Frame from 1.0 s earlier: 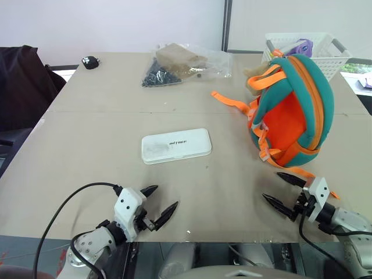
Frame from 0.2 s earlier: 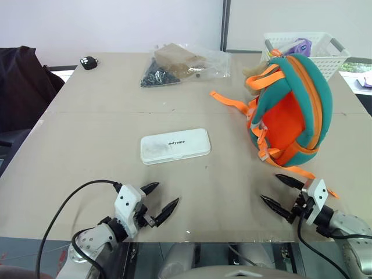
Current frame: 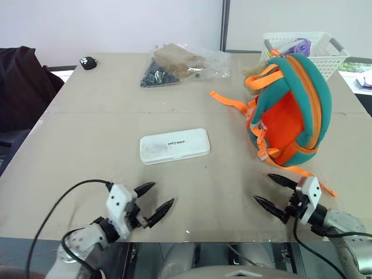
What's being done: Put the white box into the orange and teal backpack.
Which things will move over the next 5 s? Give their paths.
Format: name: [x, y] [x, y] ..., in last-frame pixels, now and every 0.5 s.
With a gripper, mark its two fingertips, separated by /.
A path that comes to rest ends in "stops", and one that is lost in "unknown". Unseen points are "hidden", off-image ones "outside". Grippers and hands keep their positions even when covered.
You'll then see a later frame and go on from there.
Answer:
white box: [174, 146] [174, 146] [174, 146] [174, 146] [171, 149] [169, 151] [145, 133] [143, 125] [133, 118] [113, 93] [110, 98]
orange and teal backpack: [288, 110] [288, 110] [288, 110] [288, 110] [288, 110] [288, 110] [284, 105] [280, 98] [242, 102] [221, 108] [212, 107]
beige plush zipper charm: [256, 78] [256, 78] [256, 78] [256, 78] [256, 78] [256, 78] [246, 74] [252, 60] [177, 98] [190, 128] [195, 132]
left gripper: [156, 183]/[174, 198] [120, 165]/[132, 169] [134, 152]/[138, 150] [146, 150]/[151, 146] [150, 153]/[154, 150] [153, 157]/[156, 154] [135, 144]/[137, 141] [135, 138]/[137, 134] [128, 133]/[130, 128] [100, 120]/[102, 114] [93, 126]/[96, 122]
right gripper: [253, 196]/[267, 174] [222, 161]/[235, 146] [216, 138]/[219, 135] [204, 140]/[206, 136] [204, 140]/[208, 135] [205, 140]/[209, 134] [246, 124]/[273, 113] [238, 81]/[253, 85] [187, 117]/[194, 114] [211, 113]/[216, 111] [218, 109]/[221, 107]

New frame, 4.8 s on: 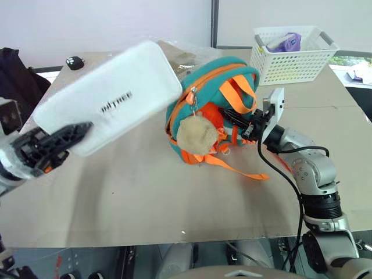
white box: [109, 98] [113, 99] [117, 99] [139, 103] hidden hidden hidden hidden hidden hidden hidden
orange and teal backpack: [212, 109] [213, 104] [214, 100] [216, 99] [223, 97] [221, 98] [218, 100] [218, 99] [203, 101] [207, 103] [208, 103]
beige plush zipper charm: [197, 135] [193, 127] [188, 119] [187, 117] [188, 112] [187, 111] [186, 115] [185, 110] [134, 89] [153, 140] [155, 141]
left gripper: [91, 128]/[93, 123] [96, 123]/[100, 122] [101, 118]/[107, 121] [128, 111]/[134, 119] [178, 97]/[183, 107] [174, 88]/[178, 98] [163, 106]/[173, 119] [176, 114]/[182, 119] [127, 93]/[130, 96] [149, 142]/[152, 144] [141, 145]/[156, 162]
right gripper: [219, 109]/[222, 108] [216, 108]/[220, 106] [214, 106]/[218, 105] [212, 106]/[216, 105] [208, 107]/[212, 106] [206, 109]/[210, 108] [205, 111]/[209, 110] [204, 112]/[208, 111] [200, 117]/[204, 116] [200, 115]/[204, 113] [203, 125]/[224, 114]

